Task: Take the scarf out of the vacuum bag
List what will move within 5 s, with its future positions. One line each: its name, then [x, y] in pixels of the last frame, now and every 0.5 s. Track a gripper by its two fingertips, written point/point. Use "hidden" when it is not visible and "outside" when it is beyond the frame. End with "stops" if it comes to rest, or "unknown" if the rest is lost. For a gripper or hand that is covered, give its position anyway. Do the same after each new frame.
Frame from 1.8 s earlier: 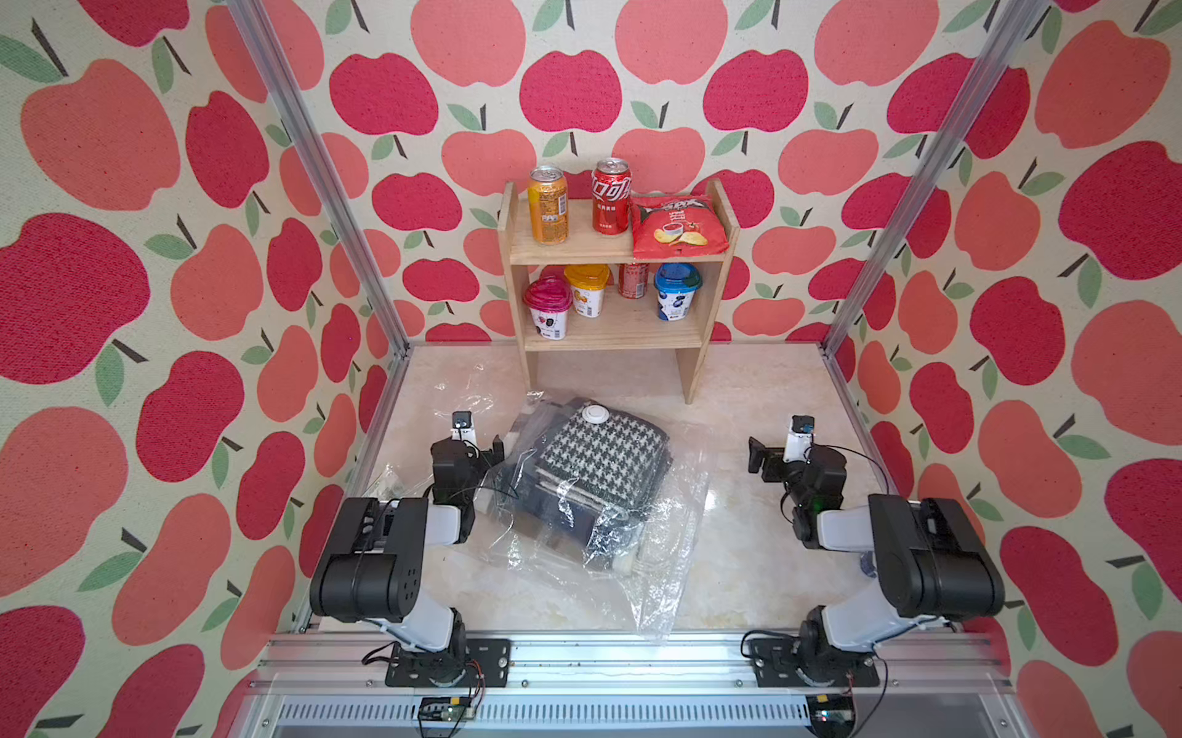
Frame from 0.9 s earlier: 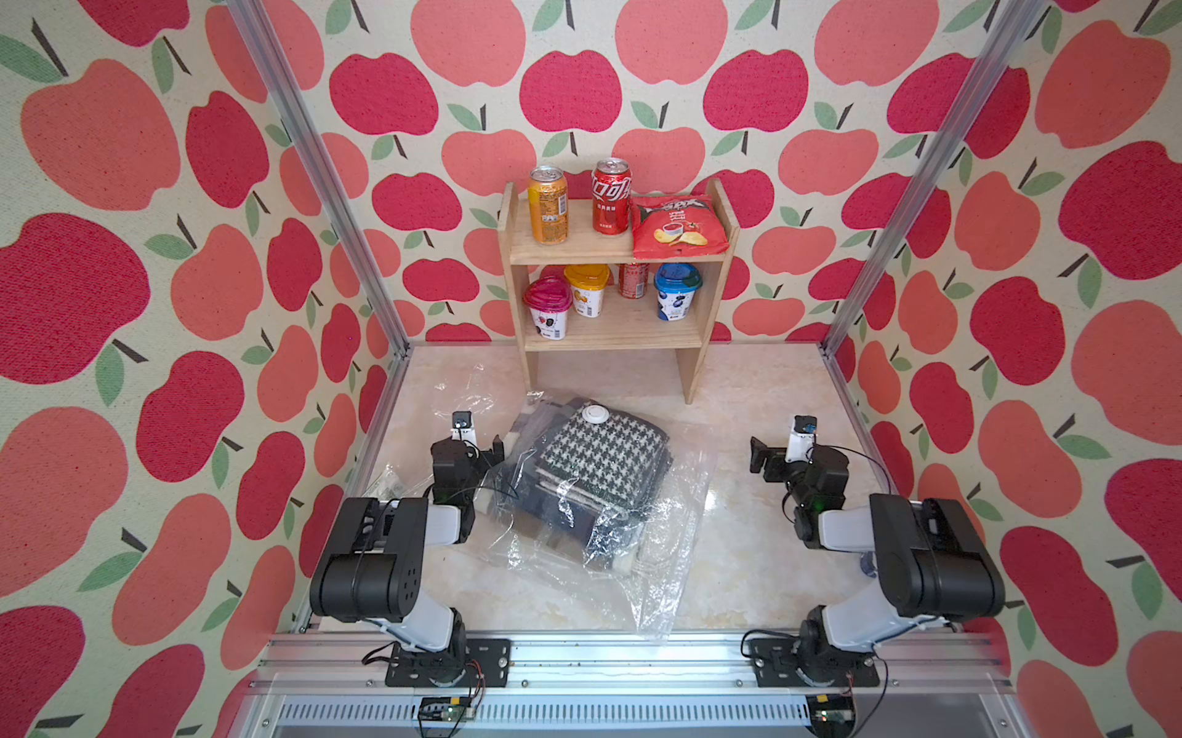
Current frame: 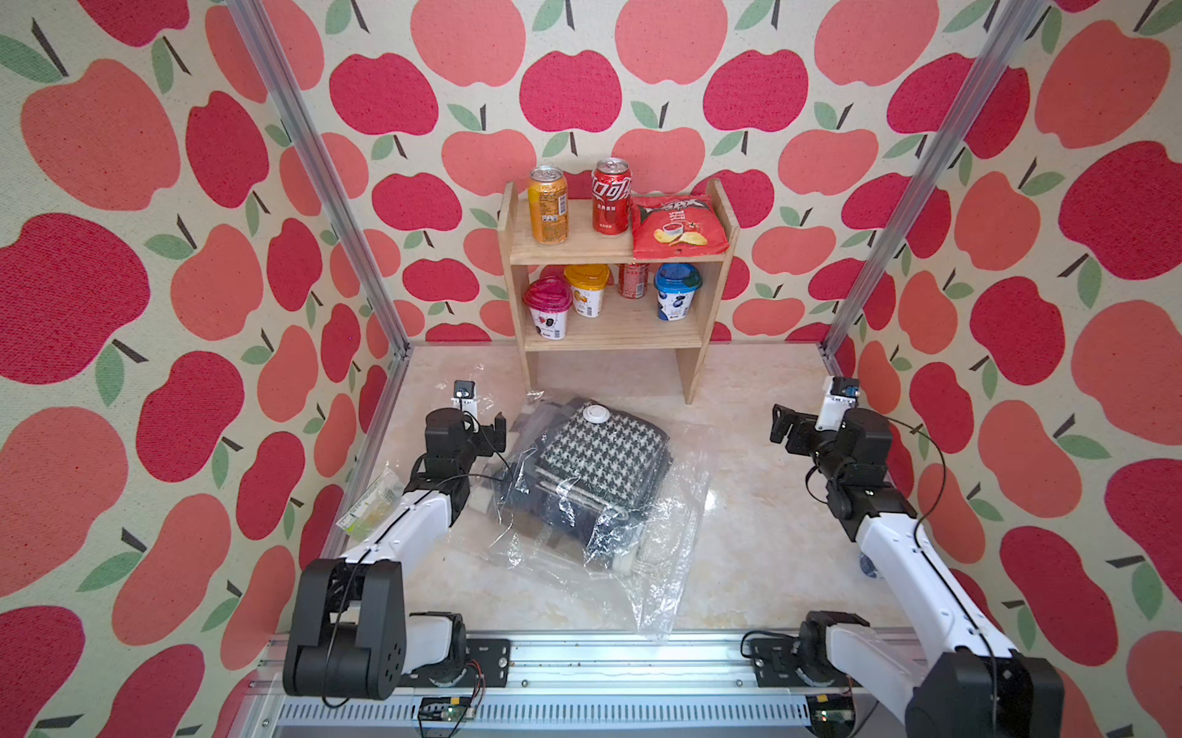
clear plastic vacuum bag: [549, 487] [549, 487] [549, 487] [549, 487] [549, 487] [549, 487] [547, 485] [541, 481] [535, 479] stops
robot's left gripper: [454, 412]/[500, 415] [448, 393]/[497, 389] [575, 429]/[619, 449] [651, 480]/[698, 513] [696, 491]/[735, 528] [665, 493]/[695, 525] [668, 503]/[669, 504] [635, 476]/[636, 476] [614, 466]/[616, 466] [601, 474]/[602, 474] [587, 471]/[589, 472]
robot's right gripper: [777, 407]/[824, 415] [737, 441]/[762, 458] [721, 453]/[736, 477] [753, 449]/[766, 485] [777, 448]/[788, 487] [780, 448]/[790, 487] [779, 449]/[790, 485] [725, 465]/[741, 491] [661, 489]/[684, 506] [616, 482]/[637, 498] [607, 482]/[626, 499]

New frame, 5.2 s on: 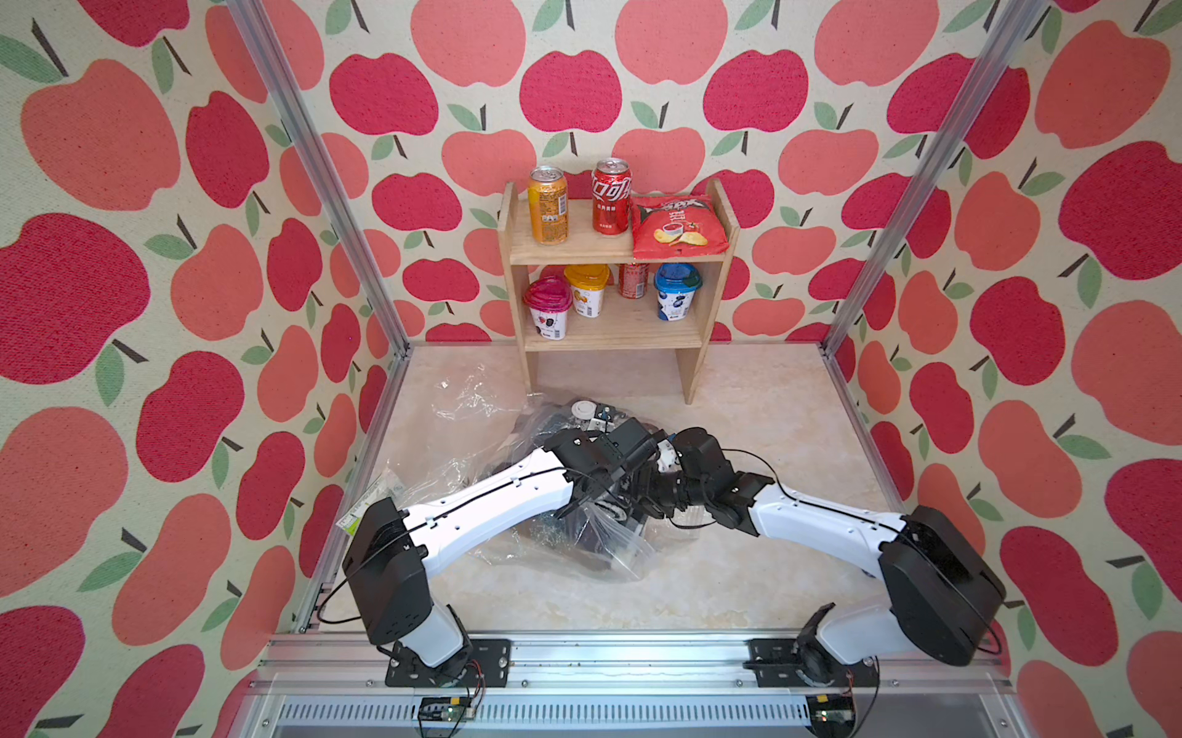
black and white houndstooth scarf: [597, 459] [593, 456] [580, 446] [583, 446] [611, 454] [645, 463] [705, 480] [727, 475] [741, 465] [762, 438] [775, 414]
robot's left gripper: [586, 472]/[587, 472] [574, 465]/[575, 465] [548, 447]/[549, 447] [554, 452]/[556, 452] [557, 451]/[558, 451] [565, 457]/[567, 457] [573, 450]/[574, 450] [577, 450]/[579, 450] [589, 438]/[591, 439] stops
robot's right gripper: [608, 484]/[621, 496] [598, 479]/[600, 480] [569, 452]/[571, 453] [597, 455]/[600, 456] [622, 464]/[625, 464] [686, 484]/[689, 484] [746, 490]/[749, 491] [774, 494]/[777, 495] [779, 475]/[783, 476] [803, 450]/[806, 452] [796, 434]/[798, 437]

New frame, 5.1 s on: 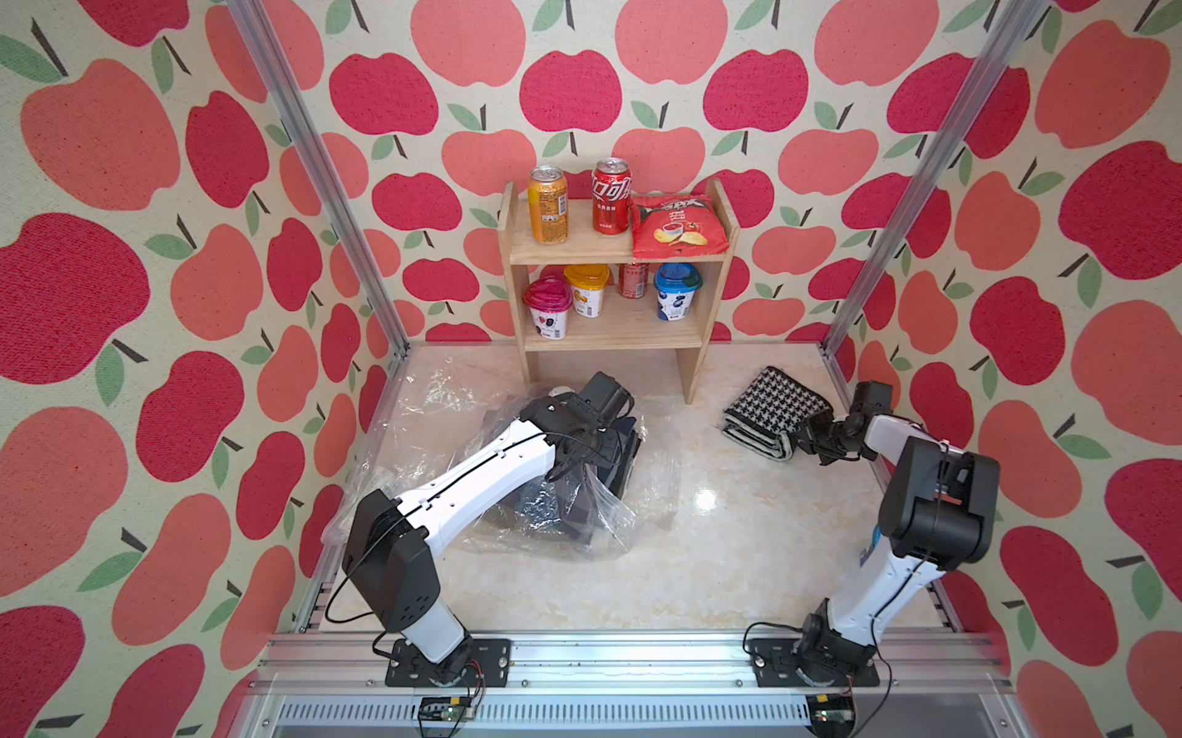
black and white houndstooth scarf: [776, 411] [796, 406] stops
robot's left gripper: [595, 445]/[597, 446] [595, 447]/[596, 447] [595, 449]/[596, 449] [596, 451]/[597, 452] [595, 450]/[597, 450] [597, 457]/[598, 457] [594, 466]/[596, 467] [586, 477]/[587, 477] [579, 476]/[580, 476] stops
robot's right gripper: [795, 433]/[796, 436] [801, 415]/[800, 418] [798, 397]/[793, 424] [784, 384]/[784, 423] [750, 387]/[765, 425] [679, 412]/[702, 440] [629, 434]/[649, 450] [599, 465]/[618, 475] stops

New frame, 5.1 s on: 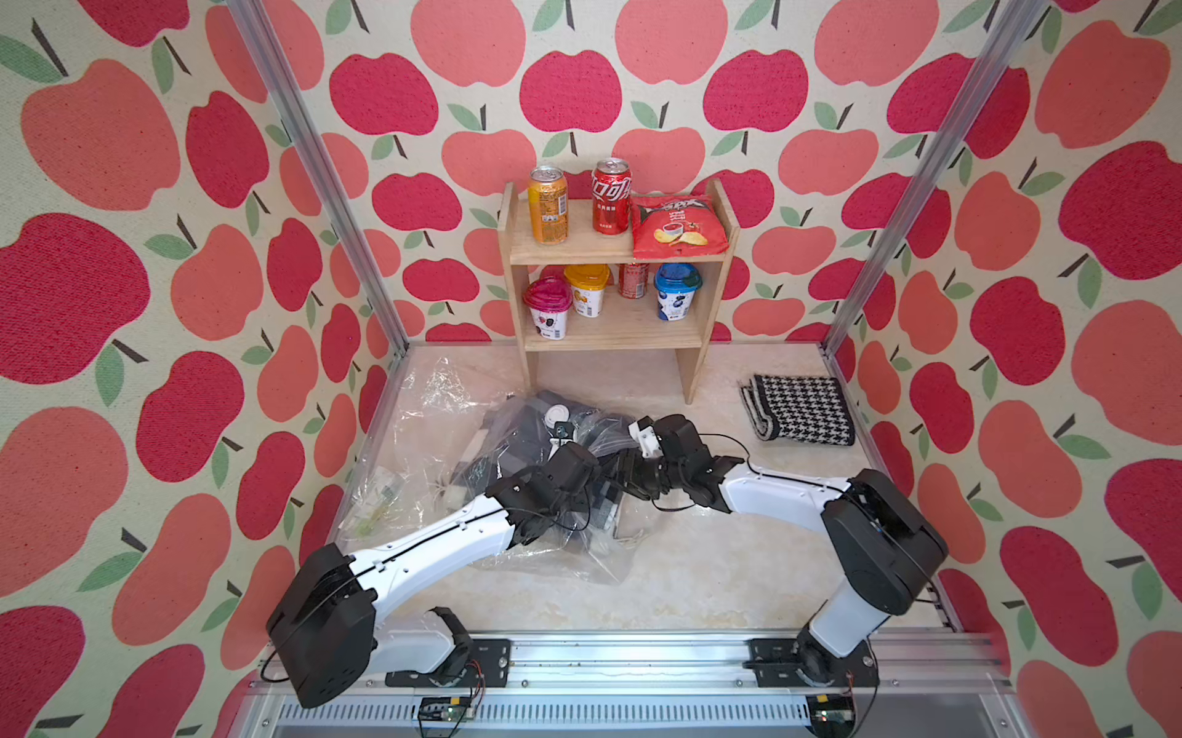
navy plaid scarf: [567, 470] [566, 470] [565, 470] [565, 470] [563, 470] [563, 470] [566, 470] [576, 474] [592, 479] [630, 482] [671, 484]
robot's right gripper: [597, 470]/[611, 480] [595, 470]/[609, 480] [603, 471]/[620, 482] [598, 470]/[613, 481] [591, 469]/[602, 477] [592, 467]/[593, 468] [595, 462]/[596, 462] [608, 457]/[609, 458] [629, 460]/[630, 461] [680, 467]/[682, 467] [719, 461]/[721, 462]

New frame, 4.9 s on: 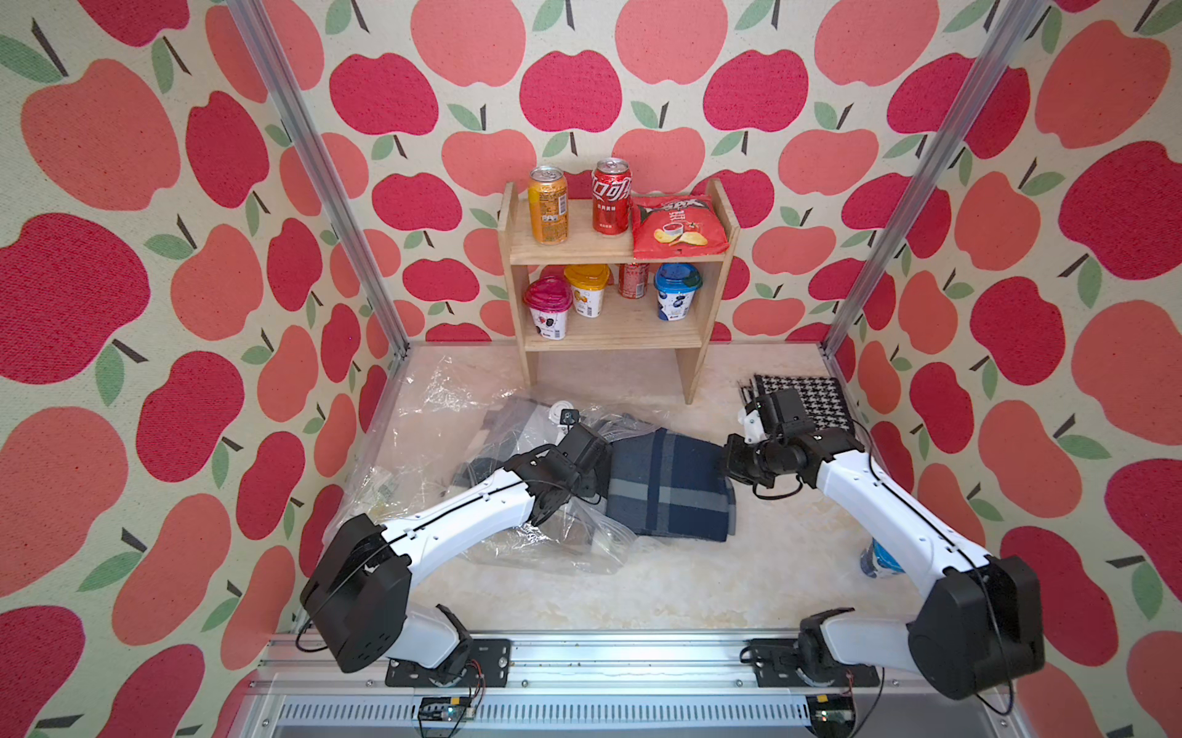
navy plaid scarf: [667, 485] [695, 483] [709, 499] [720, 510] [742, 519] [761, 524] [771, 518] [762, 500] [755, 491] stops
robot's left gripper: [574, 470]/[575, 470] [573, 469]/[575, 469] [568, 466]/[569, 467] [563, 463]/[564, 463] [546, 454]/[548, 454] [535, 453]/[536, 453] stops
robot's right gripper: [716, 465]/[718, 465] [733, 446]/[735, 447] [753, 484]/[756, 485] [764, 500]/[766, 501] [784, 497]/[786, 497] [798, 497]/[801, 497] [812, 488]/[814, 487] [786, 457]/[787, 456] [762, 450]/[763, 449] [762, 451]/[763, 450] [739, 440]/[775, 416]

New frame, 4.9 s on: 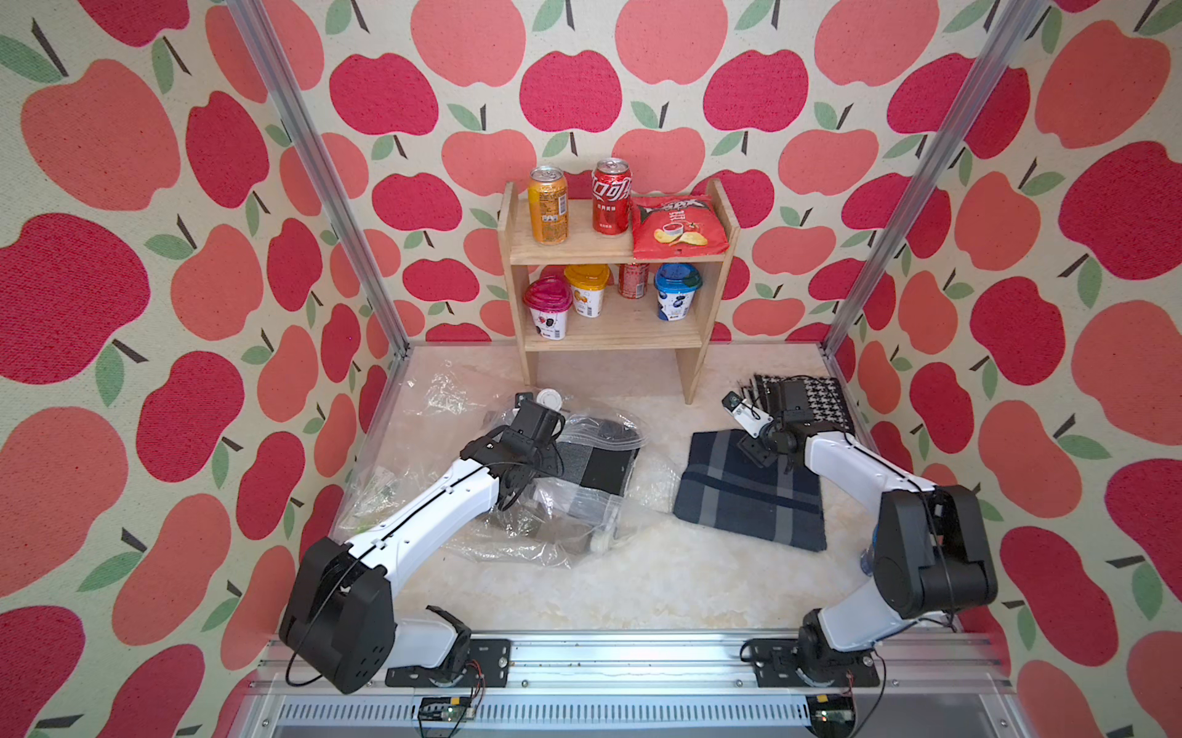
navy plaid scarf: [752, 489] [752, 489] [752, 489] [758, 488] [778, 491] [799, 494] [811, 493] stops
robot's left gripper: [535, 455]/[537, 455] [536, 455]/[538, 455] [536, 455]/[538, 455] [535, 455]/[537, 455] [535, 456]/[536, 456] [535, 455]/[537, 455] [539, 456]/[541, 456] [550, 457]/[552, 457] [572, 467]/[573, 467] [581, 478]/[582, 478] [579, 483]/[580, 483]
robot's right gripper: [748, 444]/[769, 423] [736, 404]/[777, 419] [699, 465]/[735, 492] [696, 478]/[737, 495] [723, 489]/[766, 503] [749, 495]/[796, 505] [726, 450]/[771, 459] [643, 461]/[672, 478] [606, 483]/[628, 504] [587, 507]/[607, 532] [578, 518]/[596, 545]

